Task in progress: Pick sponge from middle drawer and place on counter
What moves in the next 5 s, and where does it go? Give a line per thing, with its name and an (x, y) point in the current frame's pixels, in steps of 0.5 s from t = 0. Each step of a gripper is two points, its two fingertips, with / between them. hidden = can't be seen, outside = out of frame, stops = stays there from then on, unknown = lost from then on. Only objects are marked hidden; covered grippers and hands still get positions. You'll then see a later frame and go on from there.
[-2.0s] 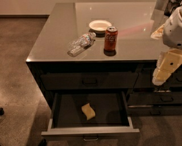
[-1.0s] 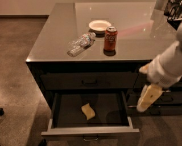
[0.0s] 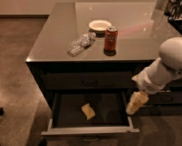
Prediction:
robot gripper with yellow fingers: (129, 112)/(133, 79) (121, 116)/(126, 86) (112, 120)/(120, 92) (105, 126)/(113, 101) (100, 131)/(109, 106) (97, 132)/(107, 107) (96, 129)/(106, 106) (89, 120)/(102, 98) (87, 117)/(100, 96) (87, 118)/(99, 97) (87, 117)/(97, 100)

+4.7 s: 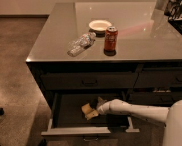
yellow sponge: (88, 111) (89, 110) (90, 108) (92, 106) (93, 105) (95, 105) (97, 104) (101, 97) (107, 84) (111, 75) (116, 69)
robot gripper with yellow fingers: (86, 118)/(99, 98) (87, 116)/(97, 101) (89, 114)/(95, 103) (91, 112)/(94, 103) (94, 111)/(96, 102) (96, 112)/(98, 101) (99, 112)/(99, 99) (104, 105)/(103, 91) (110, 92)/(110, 78) (114, 82)/(115, 70) (119, 76)/(120, 65)

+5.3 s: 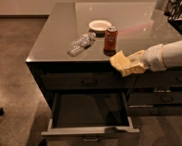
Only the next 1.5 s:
yellow sponge: (121, 63) (127, 51) (128, 40) (130, 42)
robot gripper with yellow fingers: (124, 70)/(125, 59) (129, 57)/(130, 48) (129, 46)/(131, 38) (130, 47)/(132, 41)

